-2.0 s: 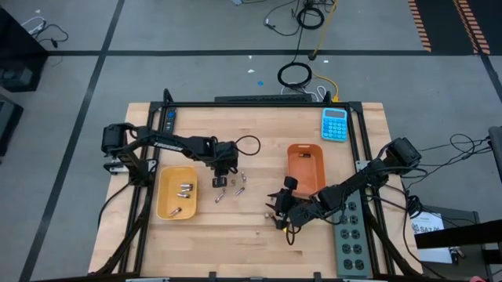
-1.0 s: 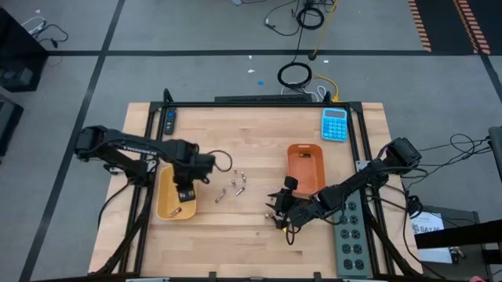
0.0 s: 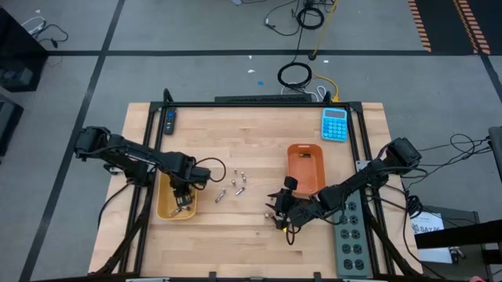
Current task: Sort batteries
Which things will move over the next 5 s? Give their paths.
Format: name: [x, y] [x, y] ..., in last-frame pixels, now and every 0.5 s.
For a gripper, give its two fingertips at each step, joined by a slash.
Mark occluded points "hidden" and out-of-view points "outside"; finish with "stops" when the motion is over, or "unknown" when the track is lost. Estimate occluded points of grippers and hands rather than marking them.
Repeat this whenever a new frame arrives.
yellow tray: [177, 193] [177, 193] [177, 193] [182, 189] [182, 188] [184, 187] stops
robot's left gripper: [179, 186]/[181, 193] [184, 187]/[186, 193] [192, 181]/[193, 187] [198, 171]/[199, 178] [198, 171]/[199, 178] [205, 168]/[206, 175] [202, 172]/[203, 179] [216, 172]/[217, 180] [221, 184]/[222, 194] [224, 184]/[225, 194] [226, 185]/[227, 193]

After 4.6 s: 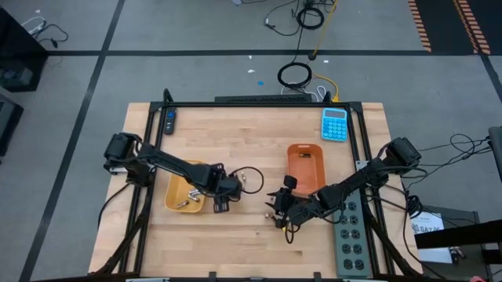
robot's left gripper: [224, 184]/[226, 195] [226, 185]/[227, 193] [225, 189]/[225, 191] [218, 187]/[218, 188] [189, 174]/[192, 180] [218, 175]/[221, 185] [229, 179]/[232, 189] [233, 174]/[237, 184] [233, 180]/[234, 182] [197, 178]/[198, 181] [215, 180]/[219, 192]

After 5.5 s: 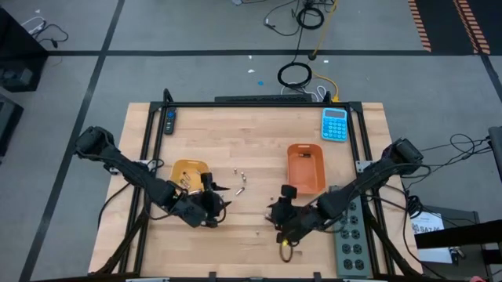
robot's left gripper: [230, 188]/[232, 201] [234, 167]/[236, 182] [225, 154]/[227, 168] [222, 153]/[223, 167] [222, 171]/[219, 185] [219, 168]/[216, 182] [219, 168]/[216, 182] [218, 154]/[219, 169] [211, 124]/[217, 137] [205, 107]/[213, 120] [205, 95]/[214, 106]
robot's right gripper: [266, 218]/[268, 207] [270, 228]/[272, 216] [266, 220]/[267, 209] [265, 218]/[266, 207] [263, 218]/[264, 211] [265, 219]/[266, 210] [264, 219]/[265, 212] [261, 212]/[262, 211] [250, 173]/[250, 172] [261, 162]/[261, 160] [285, 151]/[285, 150]

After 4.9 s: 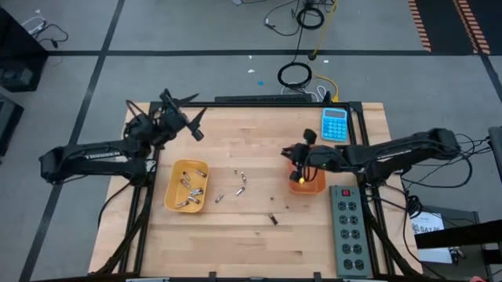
robot's left gripper: [200, 94]/[209, 105] [222, 100]/[228, 111] [222, 100]/[228, 111] [224, 104]/[230, 115] [227, 111]/[231, 122] [226, 108]/[230, 119] [224, 105]/[229, 115] [228, 111]/[233, 121] [229, 114]/[234, 125] [231, 121]/[235, 132] [231, 122]/[234, 132]
robot's right gripper: [282, 152]/[282, 150] [288, 150]/[289, 148] [296, 158]/[297, 157] [302, 169]/[307, 162] [285, 169]/[288, 162] [279, 170]/[281, 163] [279, 173]/[280, 169] [277, 179]/[278, 173] [276, 186]/[277, 176] [270, 197]/[271, 185] [272, 202]/[272, 191]

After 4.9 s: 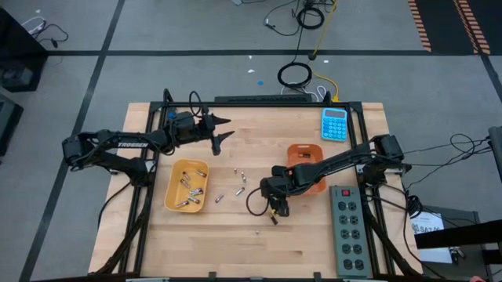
robot's right gripper: [272, 202]/[272, 190] [271, 202]/[271, 193] [270, 194]/[270, 194] [281, 165]/[281, 164] [302, 175]/[302, 174] [304, 179]/[307, 175] [301, 180]/[304, 174] [293, 181]/[296, 175] [278, 189]/[279, 183] [279, 209]/[280, 202] [285, 214]/[286, 203]

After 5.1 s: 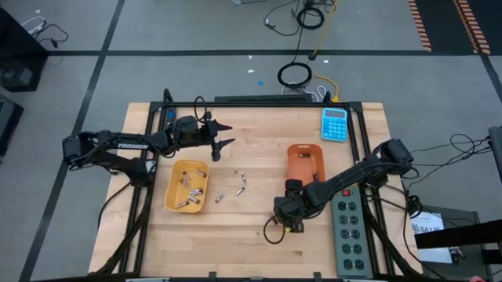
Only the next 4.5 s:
robot's right gripper: [286, 214]/[286, 203] [288, 210]/[288, 201] [287, 209]/[286, 203] [285, 203]/[285, 202] [299, 171]/[299, 171] [313, 172]/[314, 171] [310, 178]/[316, 168] [268, 197]/[271, 187] [256, 227]/[257, 214] [255, 236]/[254, 223]

